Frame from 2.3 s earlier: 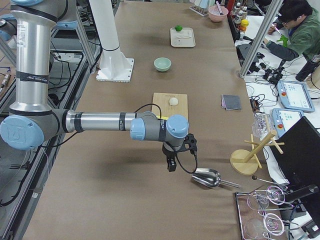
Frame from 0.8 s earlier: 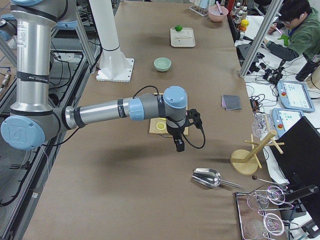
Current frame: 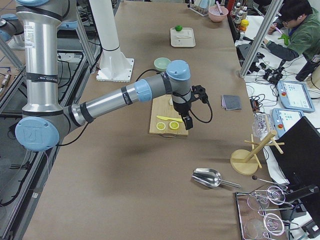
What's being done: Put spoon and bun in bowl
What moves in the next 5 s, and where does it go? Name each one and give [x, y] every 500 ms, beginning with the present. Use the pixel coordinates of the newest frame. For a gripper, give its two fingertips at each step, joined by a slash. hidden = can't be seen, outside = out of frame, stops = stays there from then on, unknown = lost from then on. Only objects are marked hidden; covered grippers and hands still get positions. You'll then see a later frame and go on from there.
robot's left gripper: [193, 3]/[189, 7] [191, 17]/[190, 20] [189, 29]/[188, 33] [189, 32]/[189, 35] [188, 33]/[188, 36] [187, 35]/[187, 37] [186, 35]/[186, 37] [186, 35]/[186, 36] [186, 35]/[186, 36] [187, 33]/[187, 34] [185, 41]/[185, 41]
robot's right gripper: [181, 115]/[188, 128] [183, 105]/[187, 117] [184, 101]/[185, 113] [184, 101]/[185, 112] [184, 101]/[185, 112] [184, 101]/[185, 113] [184, 101]/[185, 112] [184, 101]/[185, 112] [184, 101]/[185, 112] [184, 101]/[185, 112] [184, 98]/[185, 109]

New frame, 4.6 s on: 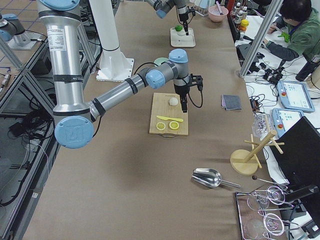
white spoon: [185, 35] hidden hidden hidden hidden hidden hidden hidden hidden hidden [169, 64]
robot's left gripper: [187, 34]/[187, 35] [184, 44]/[184, 44] [172, 55]/[173, 56] [164, 61]/[164, 61] [164, 60]/[164, 61] [167, 58]/[167, 60] [176, 47]/[176, 51] [186, 28]/[184, 33] [187, 24]/[184, 29] stops
robot's right gripper: [184, 100]/[185, 112] [184, 96]/[184, 107] [183, 91]/[182, 102] [182, 90]/[182, 101] [182, 90]/[182, 101] [182, 90]/[182, 101] [181, 86]/[180, 96] [179, 87]/[178, 96] [178, 94]/[177, 102] [176, 97]/[175, 104] [175, 100]/[174, 103]

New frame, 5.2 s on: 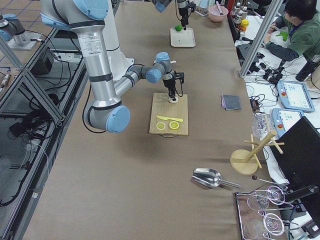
white bun: [174, 100] [173, 81] [172, 66] [169, 61] [163, 62] [159, 66] [159, 66] hidden hidden [159, 66] [159, 66]
robot's left gripper: [187, 24]/[185, 30] [187, 25]/[185, 30] [187, 25]/[185, 30] [187, 25]/[185, 30] [187, 25]/[185, 31] [187, 26]/[185, 31] [189, 18]/[186, 23] [188, 2]/[185, 7] outside/[178, 1] outside/[176, 0] outside/[175, 0]
robot's right gripper: [175, 98]/[175, 100] [174, 80]/[173, 82] [173, 64]/[172, 65] [170, 61]/[169, 62] [167, 59]/[165, 63] [172, 56]/[169, 62] [188, 67]/[188, 74] [196, 92]/[201, 101] [185, 127]/[191, 141] [172, 145]/[176, 160] [171, 139]/[176, 155]

